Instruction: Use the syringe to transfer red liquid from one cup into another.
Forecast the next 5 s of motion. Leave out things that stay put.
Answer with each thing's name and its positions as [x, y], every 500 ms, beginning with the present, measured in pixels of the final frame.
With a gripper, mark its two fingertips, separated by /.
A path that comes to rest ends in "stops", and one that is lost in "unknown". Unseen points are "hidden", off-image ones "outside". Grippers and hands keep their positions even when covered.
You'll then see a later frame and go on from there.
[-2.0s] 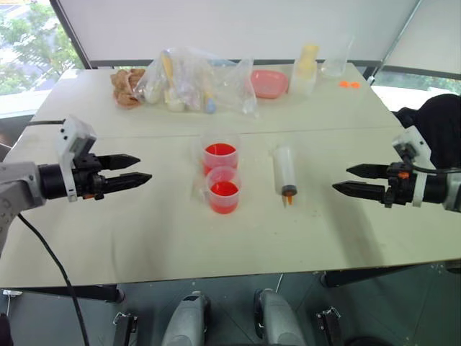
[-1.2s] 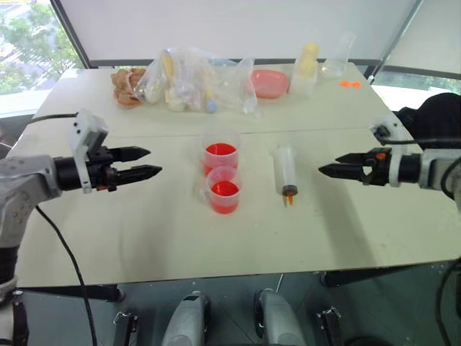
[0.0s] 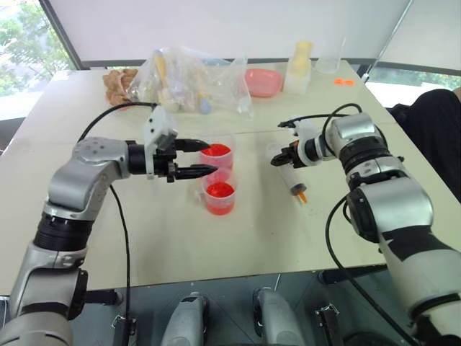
clear syringe with orange tip: [286, 169] [257, 134] [215, 87] [210, 88] [207, 95] [205, 104] [206, 107] [208, 107] [213, 109] [210, 119] [219, 120]
left gripper: [218, 168]/[211, 146] [198, 128]/[186, 109] [188, 80]/[171, 61] [193, 65]/[178, 43] [196, 64]/[181, 41] [200, 62]/[184, 37] [205, 63]/[189, 37] [206, 61]/[192, 38] [215, 68]/[213, 59] [213, 81]/[214, 74] [219, 82]/[221, 75]
right gripper: [271, 163]/[282, 151] [240, 125]/[259, 114] [196, 75]/[223, 64] [192, 76]/[219, 66] [190, 82]/[216, 74] [188, 90]/[212, 83] [190, 93]/[214, 86] [192, 93]/[216, 86] [198, 97]/[222, 92] [197, 110]/[220, 105] [207, 112]/[229, 108]

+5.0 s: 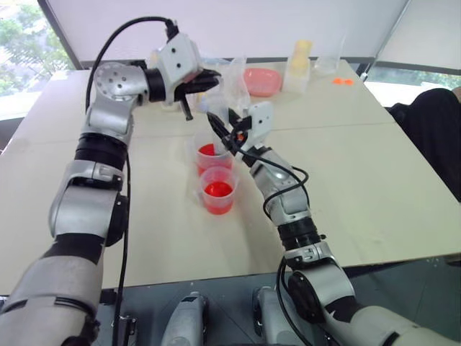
clear syringe with orange tip: [219, 120] [218, 114] [210, 107] [206, 96] [221, 63] [223, 115] [220, 122] [217, 128] [216, 130] [212, 136] [212, 139]
left gripper: [219, 82]/[221, 75] [217, 71]/[219, 63] [208, 66]/[195, 30] [176, 105]/[157, 83] [178, 120]/[156, 100] [183, 96]/[160, 71] [198, 86]/[180, 62] [213, 77]/[200, 53] [214, 77]/[212, 65] [210, 86]/[208, 78] [211, 93]/[207, 85]
right gripper: [207, 112]/[229, 108] [207, 111]/[228, 107] [197, 108]/[219, 102] [191, 92]/[215, 85] [204, 55]/[237, 52] [208, 107]/[236, 105] [206, 115]/[232, 111] [204, 122]/[229, 117] [202, 124]/[226, 118] [196, 123]/[220, 117] [196, 125]/[220, 119]

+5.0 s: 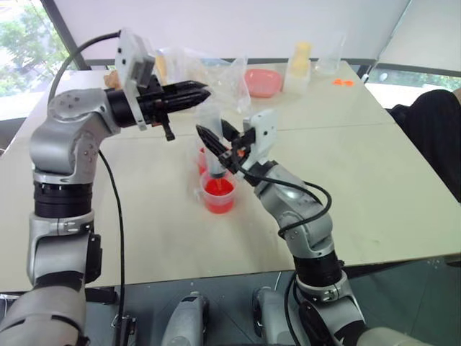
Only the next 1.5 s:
clear syringe with orange tip: [212, 139] [224, 92] [264, 121] [304, 172]
left gripper: [211, 93]/[207, 85] [201, 105]/[187, 80] [201, 142]/[186, 119] [215, 174]/[200, 150]
right gripper: [196, 125]/[220, 119] [208, 74]/[240, 74] [251, 102]/[276, 101] [291, 160]/[306, 149]

